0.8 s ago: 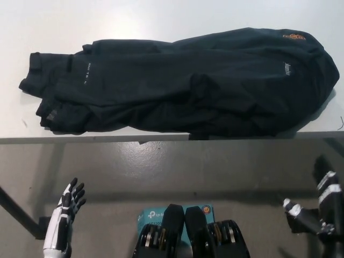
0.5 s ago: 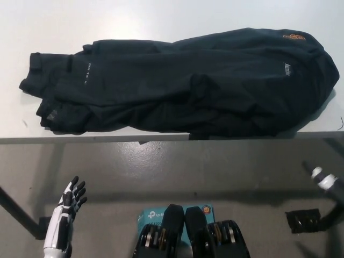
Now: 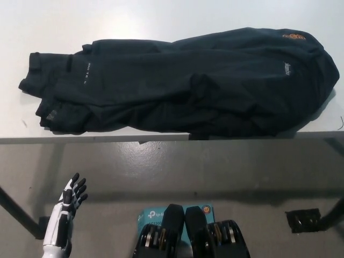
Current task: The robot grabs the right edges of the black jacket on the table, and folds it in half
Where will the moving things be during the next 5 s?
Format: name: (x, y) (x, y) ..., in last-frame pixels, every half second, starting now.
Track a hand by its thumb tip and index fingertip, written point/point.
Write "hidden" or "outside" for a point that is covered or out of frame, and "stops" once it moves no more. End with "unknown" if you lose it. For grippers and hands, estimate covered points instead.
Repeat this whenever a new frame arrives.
black jacket: (188, 83) (188, 83) (188, 83) (188, 83) (188, 83) (187, 83) (186, 83) (187, 82) (194, 81) (201, 76) (189, 75)
left robot hand: (69, 190)/(77, 174) (68, 190)/(78, 173) (68, 189)/(77, 173) (67, 188)/(76, 172) (67, 187)/(76, 170) (66, 184)/(76, 168) (66, 182)/(75, 166) (67, 179)/(76, 162) (68, 177)/(77, 160) (69, 175)/(78, 158) (70, 172)/(78, 156)
right robot hand: outside outside (335, 79)/(343, 78) (329, 83)/(343, 80) (325, 77)/(337, 78) (314, 72)/(326, 76) (307, 69)/(319, 72) (305, 62)/(317, 65) (321, 53)/(330, 57) (327, 19)/(336, 21) outside

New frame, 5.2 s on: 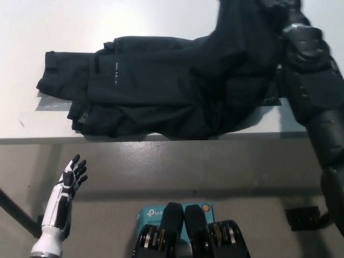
black jacket: (180, 77) (150, 76) (134, 76) (132, 80) stops
left robot hand: (70, 171)/(78, 155) (71, 168)/(79, 151) (72, 164)/(81, 147) (73, 159)/(82, 143) (76, 156)/(85, 141) (81, 151)/(89, 137) (84, 149)/(91, 135) (84, 157)/(92, 143) (83, 173)/(91, 160) (81, 181)/(89, 169) (81, 182)/(90, 169)
right robot hand: outside outside (80, 49)/(63, 10) (83, 82)/(67, 48) (77, 100)/(54, 54) (46, 69)/(30, 10) outside (170, 44)/(185, 0) (232, 149)/(236, 83) (270, 215)/(289, 149) (260, 228)/(282, 185)

